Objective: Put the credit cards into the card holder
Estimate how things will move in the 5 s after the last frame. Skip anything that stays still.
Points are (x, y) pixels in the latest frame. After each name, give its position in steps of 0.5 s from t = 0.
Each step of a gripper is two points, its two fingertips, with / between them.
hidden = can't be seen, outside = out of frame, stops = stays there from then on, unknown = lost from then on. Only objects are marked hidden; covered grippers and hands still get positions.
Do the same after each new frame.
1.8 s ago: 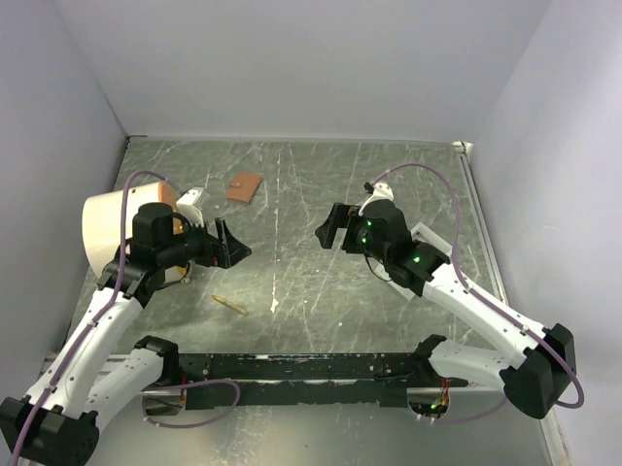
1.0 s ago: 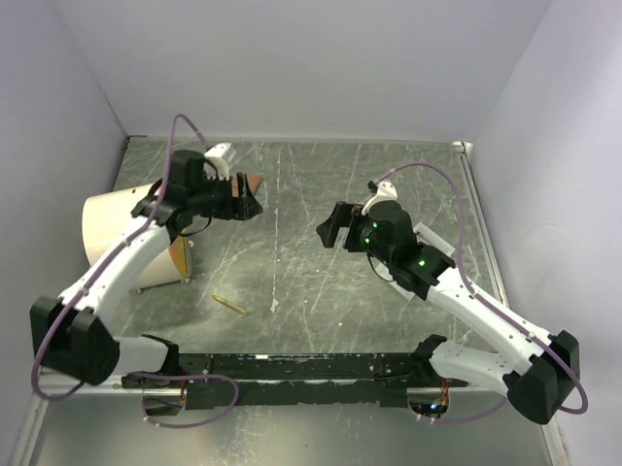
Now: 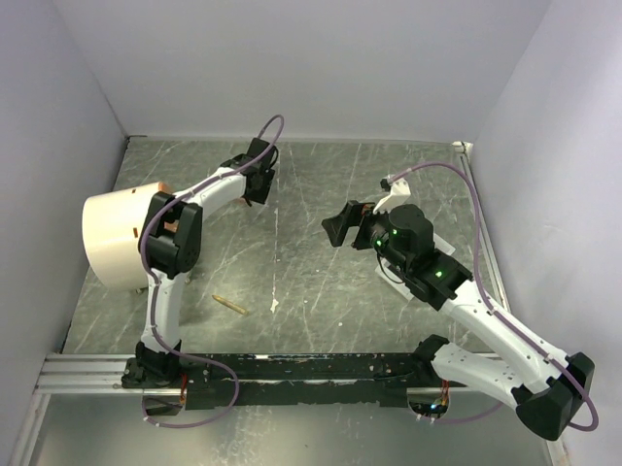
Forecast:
brown leather card holder: (244, 186) (246, 188) (249, 190) (259, 216) (280, 259) (293, 279) stops
robot's left gripper: (237, 192)/(257, 199) (242, 196)/(257, 202) (252, 200)/(253, 200) (265, 217)/(266, 217) (288, 279)/(289, 279) (294, 273)/(307, 276) (278, 265)/(291, 267) (277, 270)/(289, 271) (283, 275)/(293, 277) (283, 273)/(292, 275) (287, 271)/(287, 271)
robot's right gripper: (324, 220)/(356, 218) (324, 220)/(356, 218) (329, 222)/(361, 221) (333, 227)/(366, 228) (336, 235)/(368, 238) (333, 247)/(359, 252) (323, 262)/(331, 265) (308, 272)/(316, 276) (303, 281)/(310, 284) stops

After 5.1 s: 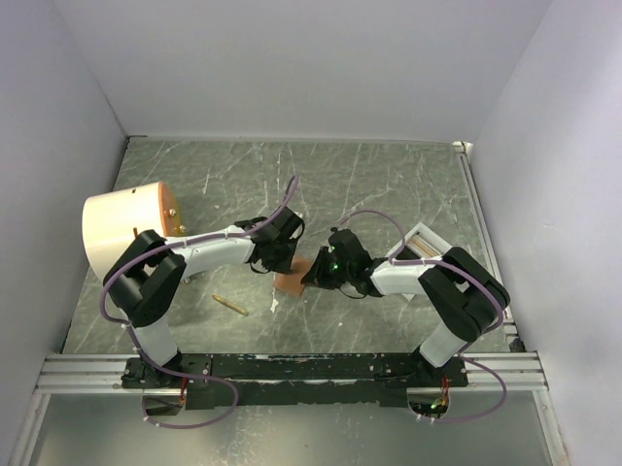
brown leather card holder: (294, 278) (294, 278) (295, 278) (296, 278) (296, 278) (298, 277) (301, 276) (303, 276) stops
robot's left gripper: (287, 271)/(287, 271) (288, 266)/(297, 268) (288, 269)/(298, 273) (287, 268)/(296, 272) (291, 270)/(291, 270) (287, 267)/(287, 267) (287, 267)/(287, 267) (294, 268)/(294, 268) stops
robot's right gripper: (304, 281)/(307, 282) (305, 281)/(308, 282) (306, 282)/(308, 282) (306, 282)/(308, 283) (305, 282)/(308, 283) (309, 281)/(311, 282) (321, 278)/(332, 280) (313, 278)/(331, 280) (305, 277)/(324, 279) (298, 280)/(318, 280) (308, 278)/(318, 278)

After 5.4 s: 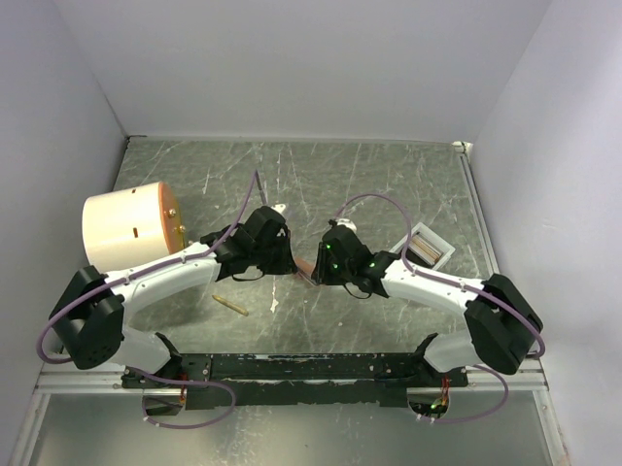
brown leather card holder: (307, 272) (305, 271) (304, 271) (305, 272) (306, 274) (308, 277) (310, 282) stops
robot's left gripper: (297, 269)/(297, 269) (293, 274)/(293, 274) (280, 276)/(280, 276) (277, 269)/(277, 269) (279, 266)/(279, 266) (267, 270)/(268, 270) (276, 261)/(284, 260) (283, 273)/(300, 271) (284, 276)/(301, 274) (287, 279)/(304, 276) (291, 281)/(307, 278)
robot's right gripper: (314, 275)/(322, 275) (319, 263)/(326, 263) (329, 265)/(335, 265) (329, 265)/(341, 265) (297, 270)/(319, 268) (323, 276)/(324, 276) (328, 286)/(329, 286) stops

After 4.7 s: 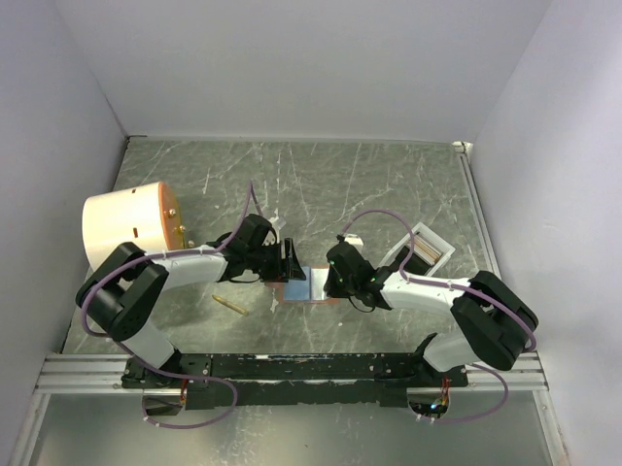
robot's left gripper: (288, 280)/(305, 277) (297, 281)/(311, 278) (306, 277)/(319, 272) (322, 271)/(335, 267) (317, 270)/(331, 267) (282, 270)/(298, 268) (260, 280)/(280, 280) (263, 283)/(268, 283) (267, 275)/(267, 275) (268, 275)/(268, 275) (272, 277)/(272, 277)
robot's right gripper: (325, 287)/(327, 287) (324, 287)/(326, 287) (323, 285)/(335, 286) (330, 279)/(343, 280) (325, 281)/(336, 281) (328, 287)/(333, 287) (328, 287)/(333, 287) (327, 287)/(334, 287) (341, 254)/(358, 254) (382, 239)/(406, 230) (402, 265)/(424, 250)

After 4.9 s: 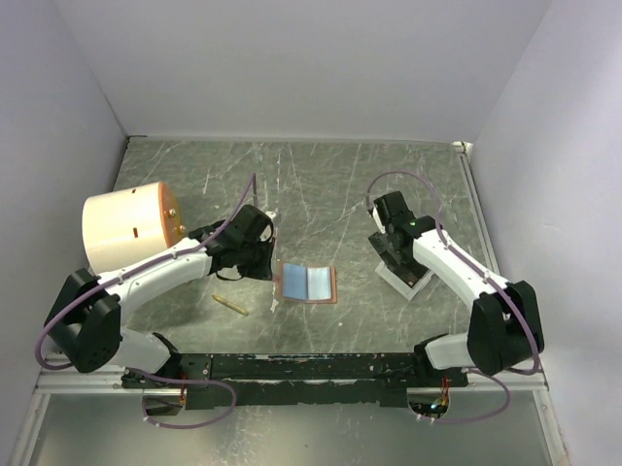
white tray of cards: (415, 261) (415, 261) (413, 258) (413, 257) (415, 255) (416, 249) stops
robot's right gripper: (399, 262)/(421, 247) (405, 264)/(426, 248) (414, 259)/(429, 248) (420, 253)/(427, 247) (422, 251)/(425, 249) (419, 245)/(420, 245) (419, 223)/(421, 223) (414, 234)/(415, 234) (415, 240)/(417, 239) stops

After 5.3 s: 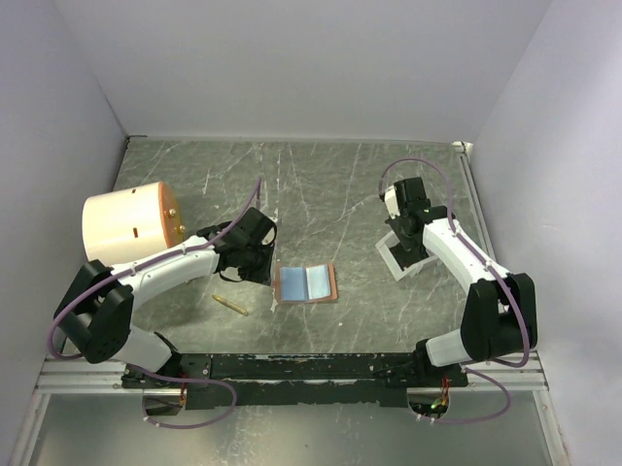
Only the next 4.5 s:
robot's right gripper: (413, 243)/(414, 242) (404, 248)/(419, 239) (409, 252)/(430, 239) (419, 246)/(432, 239) (425, 241)/(430, 238) (428, 238)/(432, 236) (418, 243)/(437, 232) (426, 242)/(437, 235) (431, 236)/(434, 235) (431, 233)/(432, 233)

